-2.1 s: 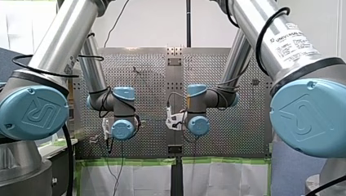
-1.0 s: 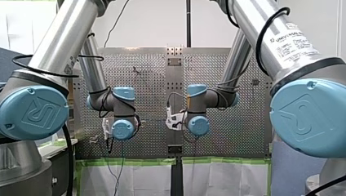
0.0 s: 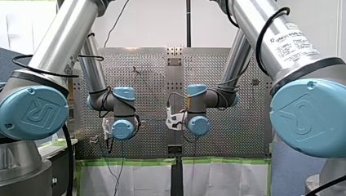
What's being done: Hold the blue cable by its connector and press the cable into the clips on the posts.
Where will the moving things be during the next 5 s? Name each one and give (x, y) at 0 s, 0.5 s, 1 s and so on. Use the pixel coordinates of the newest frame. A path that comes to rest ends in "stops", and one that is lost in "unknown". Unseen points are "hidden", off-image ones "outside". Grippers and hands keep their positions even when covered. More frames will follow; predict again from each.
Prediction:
blue cable: (135, 130) (135, 130) (135, 130) (135, 130) (135, 130) (135, 130) (135, 130) (135, 131) (135, 132) (131, 136) (130, 135)
robot's left gripper: (136, 119) (136, 119) (136, 119) (136, 119) (136, 119) (136, 119) (136, 119) (136, 119) (136, 119) (127, 130) (127, 132)
robot's right gripper: (184, 116) (184, 116) (184, 116) (184, 116) (184, 116) (184, 116) (184, 116) (185, 119) (186, 123) stops

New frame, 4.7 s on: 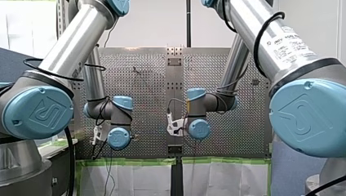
blue cable: (130, 138) (129, 133) (128, 126) (127, 118) (124, 111) (122, 103) (120, 99) (119, 97) stops
robot's left gripper: (127, 132) (125, 129) (124, 120) (127, 104) (126, 95) (129, 78) (131, 67) (128, 58) (128, 63) (126, 73) (127, 71)
robot's right gripper: (186, 123) (187, 116) (184, 101) (180, 100) (174, 83) (173, 80) (172, 76) (172, 73) (173, 72) (170, 70) (166, 66)

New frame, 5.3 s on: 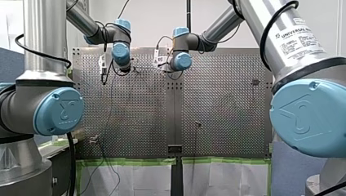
blue cable: (116, 97) (117, 97) (116, 98) (116, 98) (114, 99) (111, 100) (109, 101) (109, 101) (111, 101) (116, 101) (118, 101)
robot's left gripper: (127, 67) (127, 70) (125, 69) (124, 69) (124, 69) (126, 70) (125, 68) (125, 68) (124, 70) (122, 73) (123, 70)
robot's right gripper: (166, 68) (167, 67) (166, 68) (167, 69) (168, 70) (173, 71) (177, 74) (179, 76) stops

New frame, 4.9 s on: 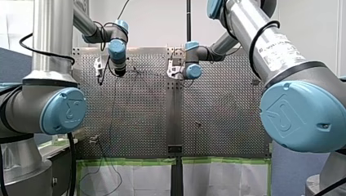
robot's left gripper: (122, 72) (129, 69) (132, 67) (133, 67) (134, 67) (142, 63) (146, 66) (147, 70) (146, 69) (149, 68) (149, 68)

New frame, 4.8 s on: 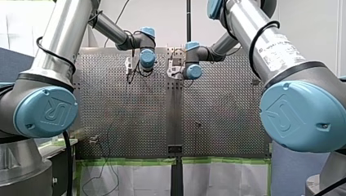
blue cable: (123, 101) (123, 101) (122, 103) (123, 105) (124, 108) (124, 111) (123, 113) (124, 114) (130, 115) (134, 115) (131, 115)
robot's left gripper: (149, 68) (150, 68) (153, 78) (156, 93) (159, 97) (161, 102) (165, 114) (170, 117) (174, 115) (179, 114) (183, 124)
robot's right gripper: (178, 75) (178, 76) (180, 86) (183, 97) (189, 106) (195, 116) (201, 119) (209, 124) (215, 126) (219, 125) (214, 130)

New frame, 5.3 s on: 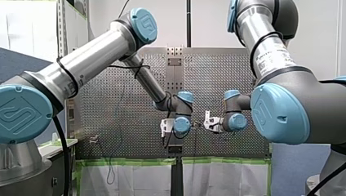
robot's left gripper: (186, 125) (190, 124) (192, 124) (192, 133) (196, 128) (193, 125) (191, 123) (191, 123) (190, 117) (188, 116) (187, 116)
robot's right gripper: (214, 129) (220, 128) (226, 127) (226, 128) (226, 130) (227, 127) (230, 126) (231, 125) (234, 123) (234, 119) (233, 119)

